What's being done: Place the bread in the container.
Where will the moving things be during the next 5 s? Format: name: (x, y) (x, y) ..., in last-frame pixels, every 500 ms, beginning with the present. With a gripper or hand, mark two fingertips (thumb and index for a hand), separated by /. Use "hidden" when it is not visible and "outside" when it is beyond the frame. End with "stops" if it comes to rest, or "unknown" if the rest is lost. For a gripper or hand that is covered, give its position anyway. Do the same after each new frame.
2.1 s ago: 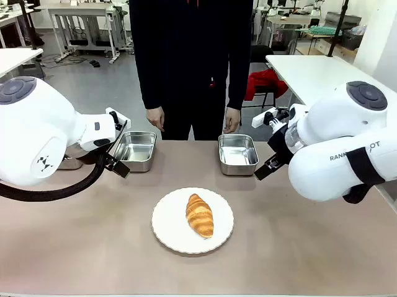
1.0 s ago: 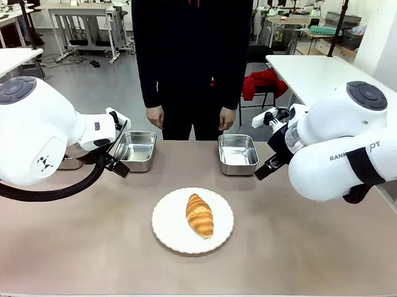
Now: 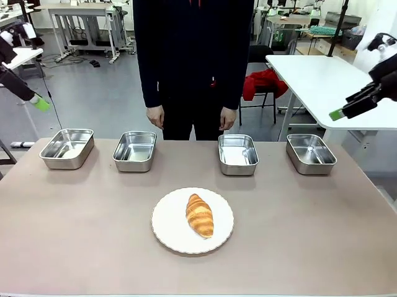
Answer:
robot's left gripper: (47, 109)/(41, 100) (58, 107)/(51, 99) (8, 80)/(15, 75) outside outside outside outside stops
robot's right gripper: (345, 105)/(329, 117) (339, 106)/(323, 119) outside/(389, 87) outside outside outside stops

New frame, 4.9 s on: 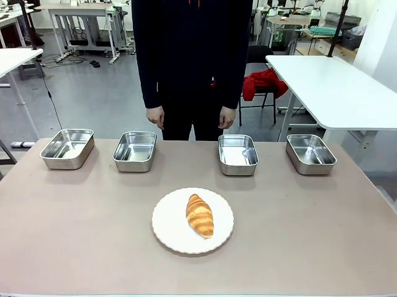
hand on the left: (163, 124)/(163, 129) (163, 125)/(163, 129) (162, 125)/(163, 130) (162, 125)/(162, 130) (162, 125)/(163, 129) (163, 124)/(164, 129) (163, 124)/(163, 129) (162, 125)/(162, 129) (149, 123)/(146, 130) (117, 120)/(107, 129) (102, 121)/(88, 129)

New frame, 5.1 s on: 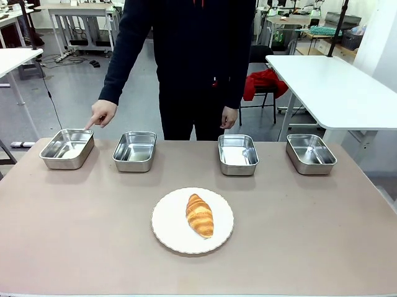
hand on the right: (223, 124)/(221, 128) (233, 123)/(230, 126) (239, 121)/(237, 125) (240, 121)/(238, 124) (229, 123)/(227, 127) (220, 125)/(218, 129) (223, 124)/(220, 128) stops
robot's left gripper: outside outside outside outside (19, 60)/(15, 57) (125, 111)/(101, 110) (147, 130)/(122, 130) (157, 139)/(129, 142) (203, 192)/(171, 199) (208, 205)/(176, 214) (218, 210)/(187, 218)

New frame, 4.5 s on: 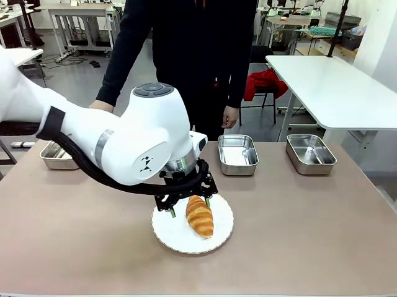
golden croissant: (200, 216) (200, 216) (200, 216) (200, 216) (201, 216) (186, 191) (145, 153) (108, 133) (88, 130) (58, 128) (64, 139)
robot's left gripper: (208, 205)/(176, 214) (218, 210)/(187, 218) (217, 216)/(185, 221) (212, 221)/(189, 224) (209, 221)/(194, 222) (208, 213)/(196, 214) (149, 151)/(137, 151) (116, 140)/(105, 139) (98, 131)/(87, 130) (61, 135)/(53, 133) (68, 145)/(60, 143)

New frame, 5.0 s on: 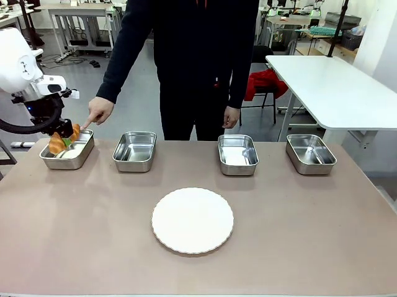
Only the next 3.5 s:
golden croissant: (64, 139) (66, 145) (68, 150) stops
hand on the left: (97, 120)/(81, 129) (97, 120)/(82, 129) (97, 120)/(82, 129) (106, 122)/(93, 131) (117, 124)/(107, 135) (130, 125)/(123, 134) (146, 125)/(140, 130) (161, 124)/(158, 126)
robot's left gripper: (68, 145)/(60, 143) (75, 143)/(56, 138) (76, 141)/(57, 136) (76, 142)/(57, 136) (76, 142)/(57, 136) (73, 133)/(48, 127) (61, 151)/(32, 144) (61, 153)/(31, 146)

